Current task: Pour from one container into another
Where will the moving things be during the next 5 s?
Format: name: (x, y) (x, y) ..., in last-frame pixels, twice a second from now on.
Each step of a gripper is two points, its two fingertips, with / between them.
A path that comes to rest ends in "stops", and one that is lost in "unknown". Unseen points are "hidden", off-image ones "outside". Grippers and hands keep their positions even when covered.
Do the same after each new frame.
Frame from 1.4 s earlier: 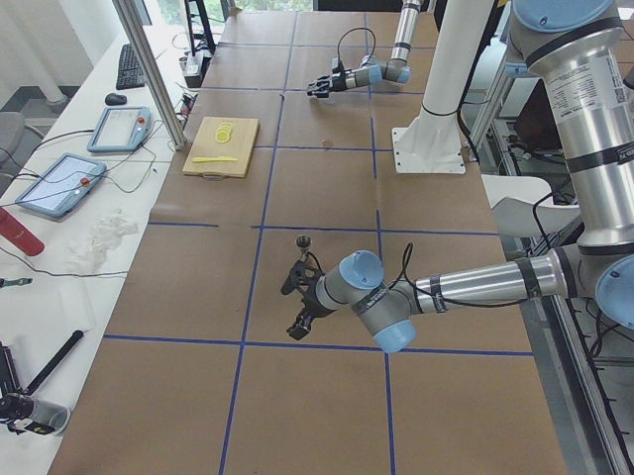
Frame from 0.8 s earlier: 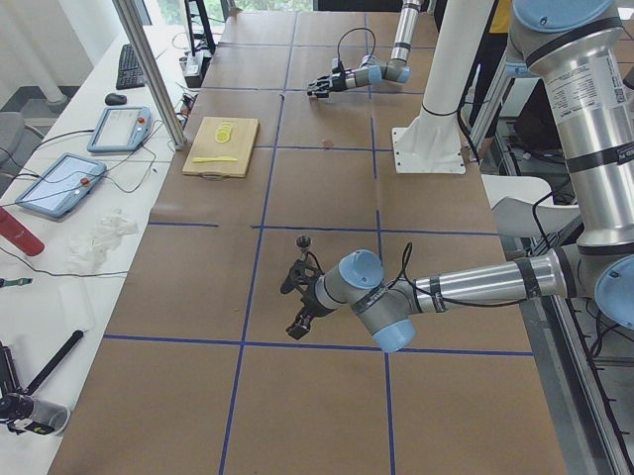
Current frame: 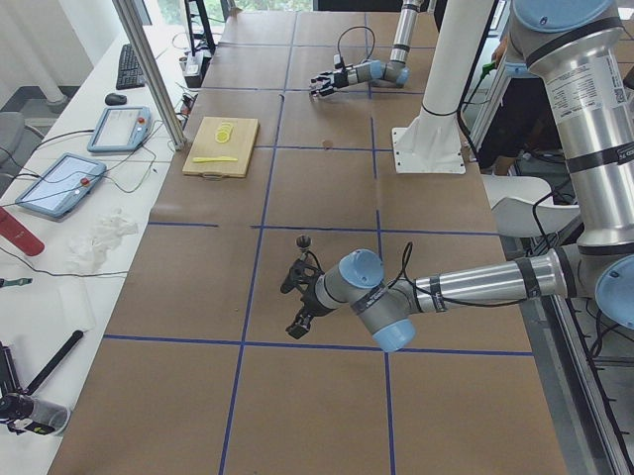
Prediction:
robot's left gripper: (289, 331)/(303, 303) (289, 331)/(303, 303) (289, 331)/(302, 303) (286, 329)/(300, 302) (282, 332)/(296, 305) (283, 336)/(297, 308) (271, 341)/(284, 310) (271, 340)/(284, 307) (300, 354)/(307, 317) (301, 365)/(311, 329) (303, 375)/(313, 339)
robot's right gripper: (311, 93)/(311, 83) (318, 91)/(318, 80) (328, 79)/(326, 68) (330, 67)/(326, 56) (310, 59)/(307, 49) (289, 52)/(286, 41) (291, 27)/(286, 17) (304, 14)/(297, 6) (305, 13)/(300, 5) (310, 20)/(304, 12) (316, 20)/(311, 12)

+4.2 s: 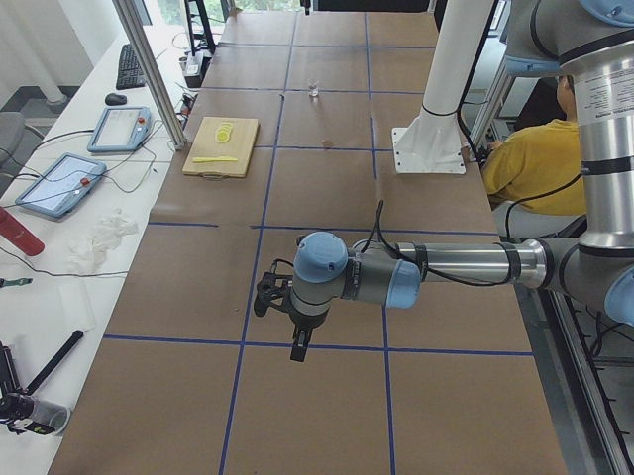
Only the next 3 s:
robot's left gripper: (299, 355)/(307, 319) (304, 373)/(313, 337) (304, 376)/(313, 340) (305, 366)/(312, 329) (303, 353)/(309, 316) (304, 355)/(310, 318) (298, 351)/(306, 315)

